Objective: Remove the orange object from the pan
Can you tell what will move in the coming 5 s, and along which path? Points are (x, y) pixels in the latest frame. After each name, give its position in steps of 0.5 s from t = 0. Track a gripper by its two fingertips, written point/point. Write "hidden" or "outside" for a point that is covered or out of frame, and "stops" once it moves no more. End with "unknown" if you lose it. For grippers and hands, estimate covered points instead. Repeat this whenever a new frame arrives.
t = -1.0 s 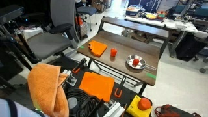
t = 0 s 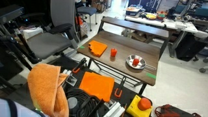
small red-orange toy fruit: (136, 62) (136, 62) (136, 62) (136, 62) (136, 62) (136, 62) (136, 62) (136, 62) (136, 62) (140, 49) (144, 36)
gripper: outside (109, 3)/outside (132, 27)/(115, 18) (143, 48)/(129, 40) (148, 57)/(136, 50) (149, 59)/(137, 53) (144, 62)/(133, 56) (140, 63)/(131, 57) (139, 64)/(134, 61) (142, 52)/(137, 49) (147, 37)/(143, 33)

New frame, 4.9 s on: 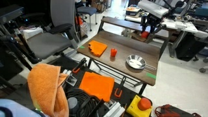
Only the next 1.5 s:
small red-orange toy fruit: (145, 34) (142, 39) (139, 43) (136, 47)
gripper: (147, 37)/(142, 34) (145, 41)/(141, 38) (141, 45)/(138, 42) (137, 50)/(135, 47)

